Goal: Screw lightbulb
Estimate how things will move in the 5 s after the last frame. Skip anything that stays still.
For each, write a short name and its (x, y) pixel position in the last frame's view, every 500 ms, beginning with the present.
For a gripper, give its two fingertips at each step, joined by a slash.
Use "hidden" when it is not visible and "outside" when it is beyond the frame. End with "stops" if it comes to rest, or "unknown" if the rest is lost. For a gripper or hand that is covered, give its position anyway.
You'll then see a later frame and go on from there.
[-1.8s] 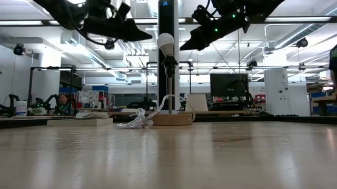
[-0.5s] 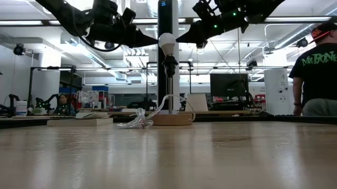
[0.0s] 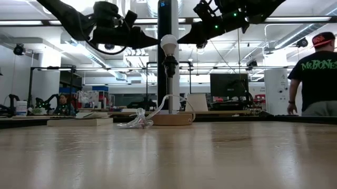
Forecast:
robot's right gripper: (178, 41)/(178, 41) (177, 42)/(177, 42) (180, 45)/(180, 45) (181, 43)/(181, 43) (178, 41)/(178, 41) (184, 47)/(184, 47) (179, 47)/(179, 47) (177, 46)/(177, 46) (181, 47)/(181, 47) (178, 41)/(178, 41) (178, 41)/(178, 41)

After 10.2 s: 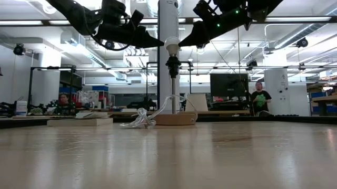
robot's left gripper: (164, 44)/(164, 44) (162, 44)/(162, 44) (168, 45)/(168, 45) (168, 46)/(168, 46) (168, 49)/(168, 49) (167, 50)/(167, 50) (165, 38)/(165, 38) stops
robot's right gripper: (180, 44)/(180, 44) (187, 49)/(187, 49) (182, 48)/(182, 48) (182, 49)/(182, 49) (181, 47)/(181, 47) (183, 51)/(183, 51) (184, 46)/(184, 46) (186, 48)/(186, 48) (182, 45)/(182, 45) stops

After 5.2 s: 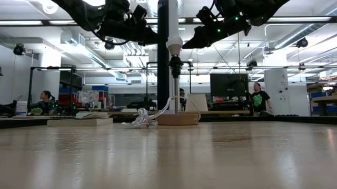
robot's left gripper: (167, 41)/(167, 41) (167, 41)/(167, 41) (167, 41)/(167, 41) (167, 42)/(167, 42) (166, 43)/(166, 43) (165, 42)/(165, 42) (166, 37)/(166, 37) (169, 43)/(169, 43) (168, 46)/(168, 46) (167, 48)/(167, 48) (167, 42)/(167, 42)
robot's right gripper: (181, 47)/(181, 47) (181, 48)/(181, 48) (182, 47)/(182, 47) (183, 48)/(183, 48) (183, 47)/(183, 47) (188, 47)/(188, 47) (185, 45)/(185, 45) (185, 45)/(185, 45) (184, 45)/(184, 45) (186, 48)/(186, 48) (184, 49)/(184, 49)

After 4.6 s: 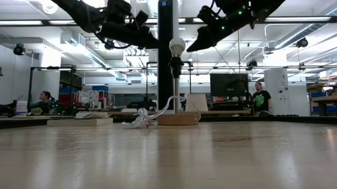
robot's right gripper: (188, 50)/(188, 50) (184, 48)/(184, 48) (183, 48)/(183, 48) (183, 49)/(183, 49) (183, 49)/(183, 49) (182, 49)/(182, 49) (182, 48)/(182, 48) (182, 48)/(182, 48) (181, 48)/(181, 48) (181, 47)/(181, 47) (184, 46)/(184, 46)

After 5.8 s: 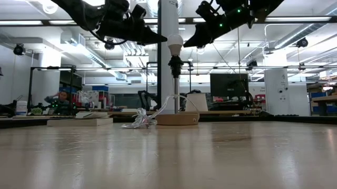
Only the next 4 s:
robot's left gripper: (167, 40)/(167, 40) (167, 44)/(167, 44) stops

